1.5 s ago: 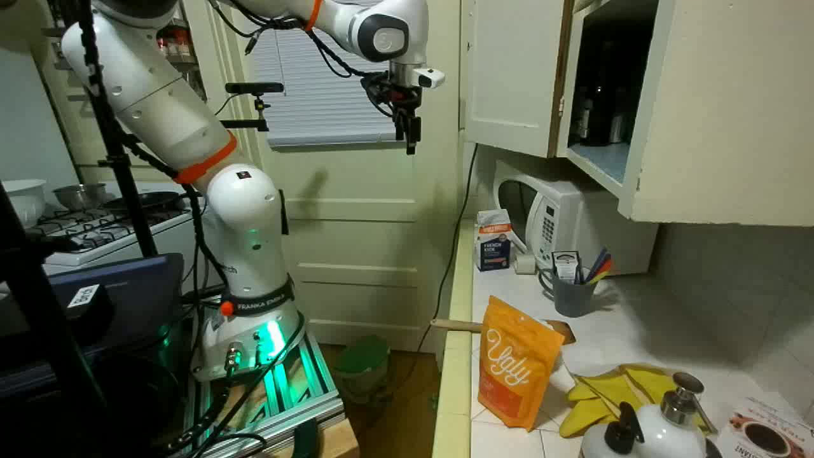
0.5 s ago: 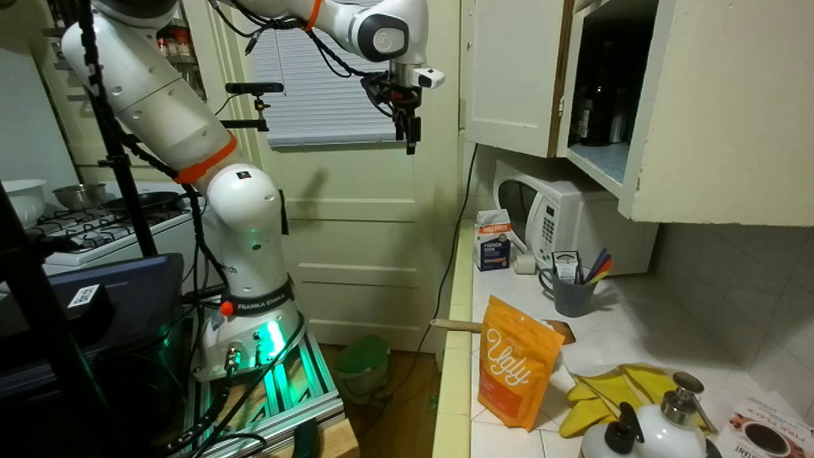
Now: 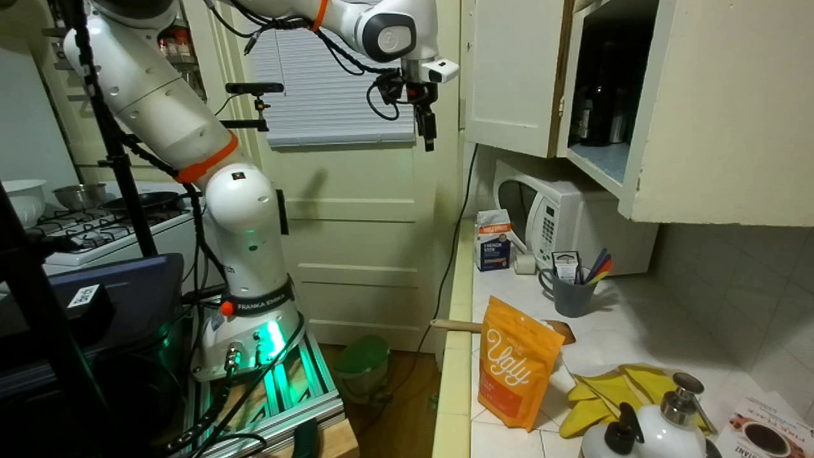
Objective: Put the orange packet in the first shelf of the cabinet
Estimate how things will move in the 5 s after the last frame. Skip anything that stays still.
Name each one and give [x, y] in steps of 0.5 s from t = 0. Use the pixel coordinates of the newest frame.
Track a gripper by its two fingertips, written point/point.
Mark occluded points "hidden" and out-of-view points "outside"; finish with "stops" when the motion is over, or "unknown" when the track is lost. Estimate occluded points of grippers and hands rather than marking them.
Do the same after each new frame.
gripper: [430, 151]/[423, 137] [469, 181]/[470, 162] [470, 190]/[475, 169] [469, 189]/[475, 169] [485, 193]/[500, 172] [502, 224]/[530, 203] [502, 231]/[534, 210] [486, 281]/[533, 264] [478, 306]/[529, 291] [475, 314]/[518, 298] [481, 316]/[504, 306]

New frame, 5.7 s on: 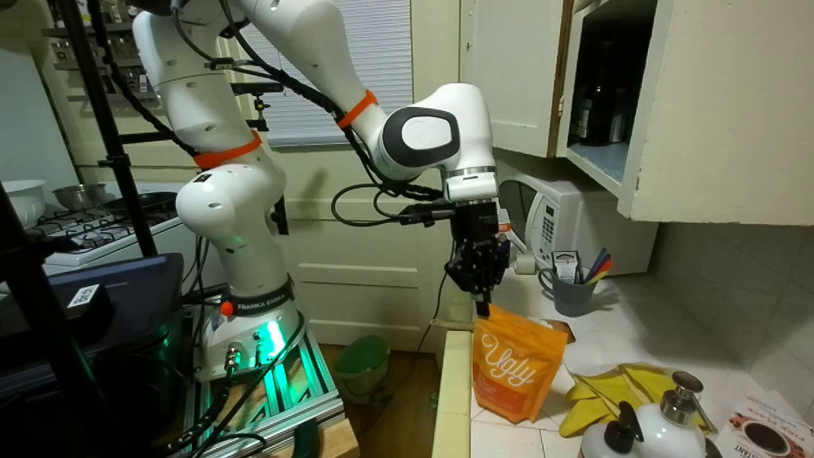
orange packet: [515, 364] [528, 296] [471, 200] [459, 148] [497, 108] [555, 74] [582, 73] [586, 85] [592, 93] [599, 94] [608, 100]
gripper: [486, 315]/[486, 315] [491, 248]/[491, 248] [438, 167]/[438, 167] [420, 122]/[420, 122] [483, 55]/[483, 55] [541, 28]/[541, 28] [580, 26]/[580, 26] [582, 41]/[582, 41] [586, 53]/[586, 53] [597, 54]/[597, 54] [624, 59]/[624, 59]

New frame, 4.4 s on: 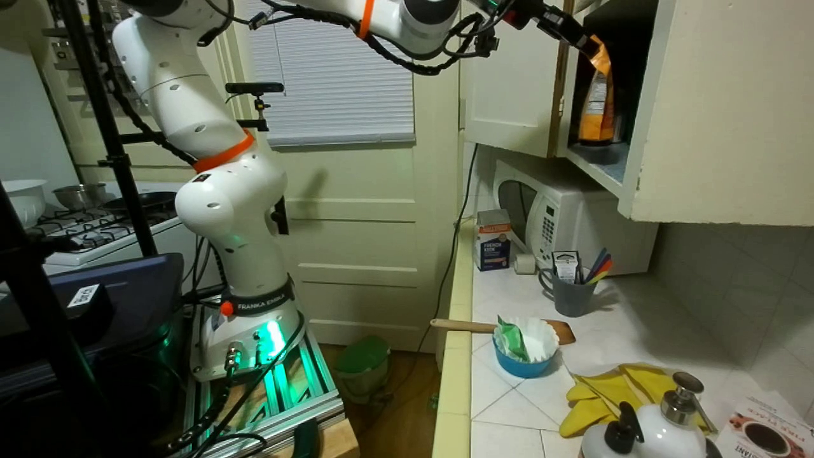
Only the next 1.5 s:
orange packet: [598, 93] [606, 99] [614, 105] [621, 109]
gripper: [594, 51]/[594, 51] [620, 58]/[620, 58] [633, 65]/[630, 64] [623, 62]/[611, 60]

